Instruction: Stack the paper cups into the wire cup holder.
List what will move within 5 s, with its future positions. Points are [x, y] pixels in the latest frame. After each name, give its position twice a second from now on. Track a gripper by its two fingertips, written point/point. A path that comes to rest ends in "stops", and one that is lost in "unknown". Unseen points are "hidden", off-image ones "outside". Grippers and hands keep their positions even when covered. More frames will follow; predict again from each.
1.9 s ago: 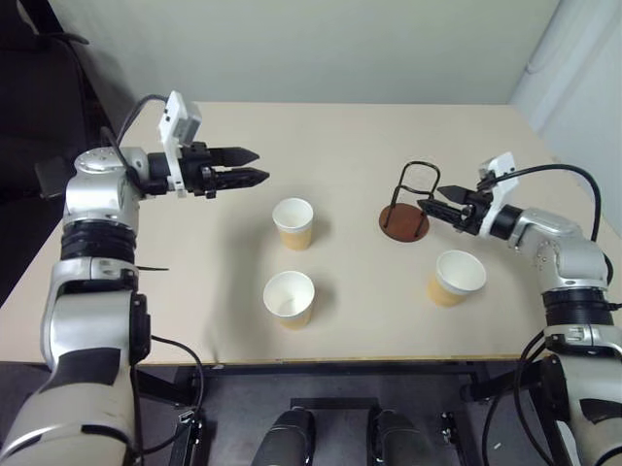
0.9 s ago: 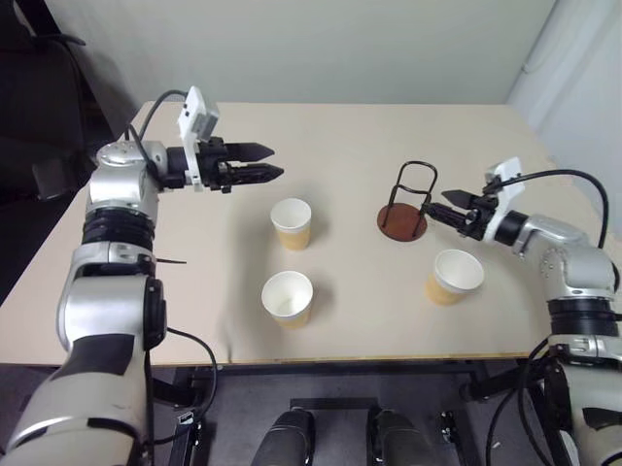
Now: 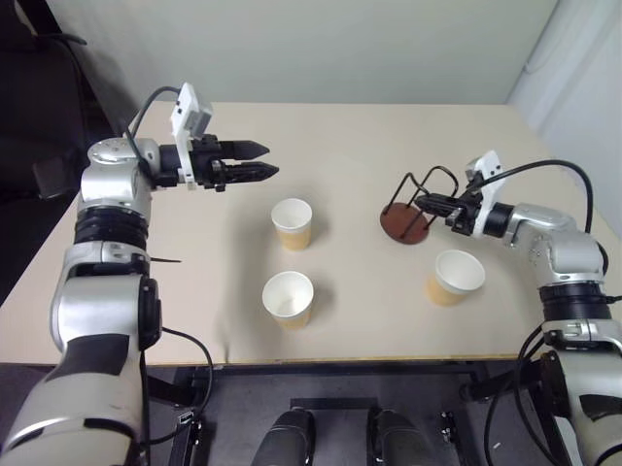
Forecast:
wire cup holder with wooden base: [416, 207] [387, 217] [373, 231] [369, 235] stops
left gripper: [270, 150]/[280, 169] [270, 149]/[280, 169] [270, 150]/[280, 170] [256, 195]/[258, 219] [266, 211]/[264, 235] [270, 212]/[268, 237] [266, 204]/[266, 227] [261, 196]/[260, 221] [257, 202]/[251, 228] [255, 205]/[246, 232] [267, 204]/[257, 230]
right gripper: [417, 197]/[413, 201] [391, 208]/[388, 212] [375, 224]/[373, 229] [371, 228]/[369, 232] [374, 227]/[369, 239] [386, 205]/[375, 230] [440, 159]/[424, 180] [463, 213]/[448, 243] [454, 192]/[442, 228] [447, 176]/[436, 217] [442, 183]/[433, 223]

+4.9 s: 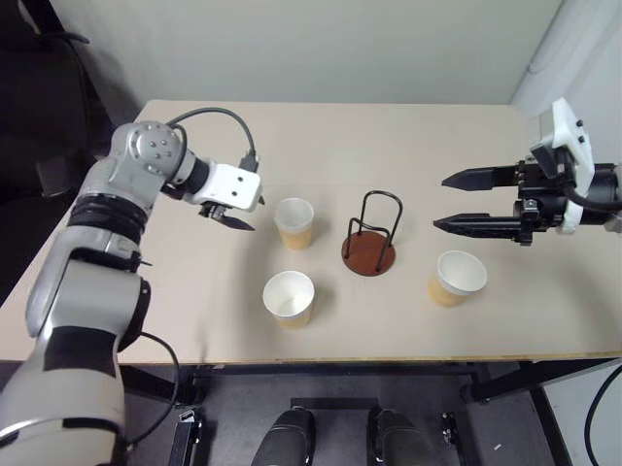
paper cup: [293, 222] [293, 222] [293, 221] [289, 213] [301, 172] [345, 166] [373, 182] [376, 208] [378, 235] stops
left gripper: [265, 204]/[256, 230] [275, 207]/[264, 231] [285, 211]/[275, 232] [288, 213]/[281, 227] [299, 176]/[294, 189] [342, 170]/[336, 183] [366, 186]/[360, 197] [370, 192]/[358, 210] [379, 188]/[352, 223] [366, 153]/[346, 200] [327, 217]/[294, 254]
right gripper: [441, 183]/[432, 223] [443, 183]/[434, 222] [444, 184]/[435, 222] [446, 187]/[438, 225] [460, 193]/[454, 230] [469, 196]/[464, 233] [471, 197]/[466, 234] [471, 200]/[465, 237] [469, 203]/[464, 240] [470, 210]/[465, 246] [474, 207]/[468, 245]

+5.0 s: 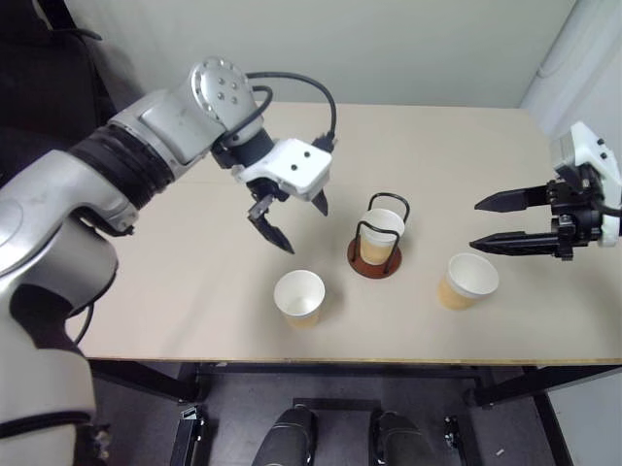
left gripper: [327, 217]/[294, 254] [319, 237]/[281, 271] [314, 255]/[273, 287] [327, 220]/[297, 259] [290, 227]/[272, 270] [252, 249]/[237, 291] [244, 238]/[231, 281] [241, 234]/[229, 276] [245, 232]/[233, 274] stops
right gripper: [474, 207]/[468, 245] [473, 208]/[468, 246] [471, 209]/[467, 247] [440, 211]/[437, 250] [409, 224]/[402, 264] [386, 241]/[378, 280] [357, 241]/[352, 283] [330, 248]/[328, 290] [312, 249]/[310, 289] [294, 242]/[291, 282] [284, 244]/[282, 284]

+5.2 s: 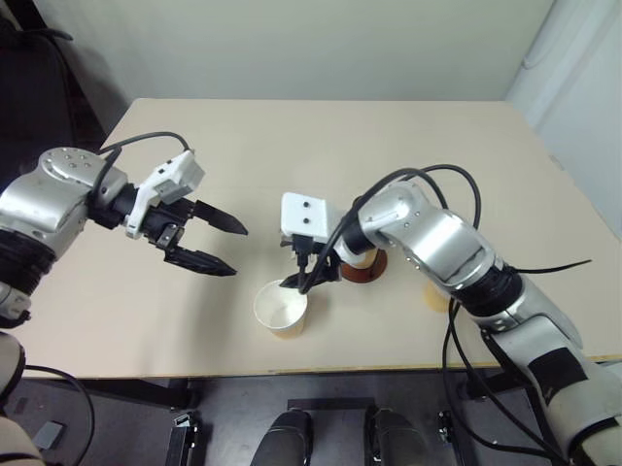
paper cup: [282, 307] [282, 307] [282, 307] [285, 307] [297, 307] [310, 287] [315, 281] [316, 281] [318, 281] [327, 273] [340, 261]
left gripper: [249, 233]/[237, 273] [253, 236]/[241, 276] [259, 247]/[244, 286] [260, 245]/[245, 285] [263, 241]/[249, 281] [266, 239]/[252, 278] [267, 239]/[253, 278] [267, 239]/[253, 278] [268, 242]/[253, 281] [270, 241]/[255, 280] [273, 238]/[258, 276]
right gripper: [280, 245]/[279, 285] [280, 250]/[279, 290] [282, 260]/[283, 299] [286, 271]/[286, 287] [296, 275]/[295, 282] [313, 260]/[311, 266] [312, 248]/[310, 263] [308, 237]/[307, 264] [315, 247]/[316, 271] [325, 247]/[323, 259] [336, 230]/[332, 241]

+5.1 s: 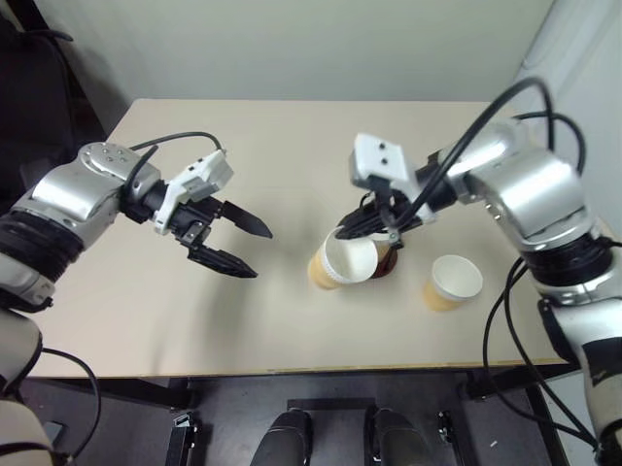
wire cup holder with wooden base: [368, 236] [368, 236] [368, 236] [368, 236] [374, 239] [381, 243] [386, 246] stops
paper cup: [376, 237] [376, 237] [376, 237] [376, 237] [380, 239] [385, 242] [390, 244] stops
paper cup: [343, 258] [374, 217] [395, 179] [400, 194] [399, 211] [398, 224] [398, 232] [398, 238] stops
left gripper: [273, 237]/[259, 276] [267, 214]/[257, 251] [268, 211]/[258, 249] [269, 211]/[258, 250] [269, 214]/[258, 253] [273, 214]/[261, 252] [280, 210]/[268, 249] [287, 206]/[275, 245] [295, 202]/[282, 241] [295, 206]/[280, 248] [295, 208]/[279, 249]
right gripper: [338, 227]/[334, 237] [375, 177]/[370, 187] [399, 146]/[393, 156] [405, 163]/[399, 174] [402, 182]/[397, 193] [411, 196]/[407, 215] [431, 203]/[429, 237] [448, 221]/[449, 267] [454, 270]/[460, 318] [453, 283]/[460, 322] [459, 280]/[459, 290]

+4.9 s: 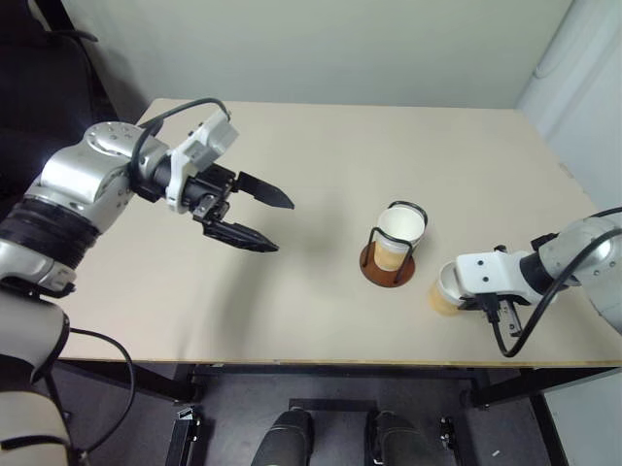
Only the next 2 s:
paper cup: [460, 286] [469, 195] [427, 204] [424, 207] [411, 217]
right gripper: [457, 297]/[458, 308] [469, 211]/[466, 221] [432, 218]/[429, 230] [432, 217]/[428, 228] [416, 229]/[413, 241]

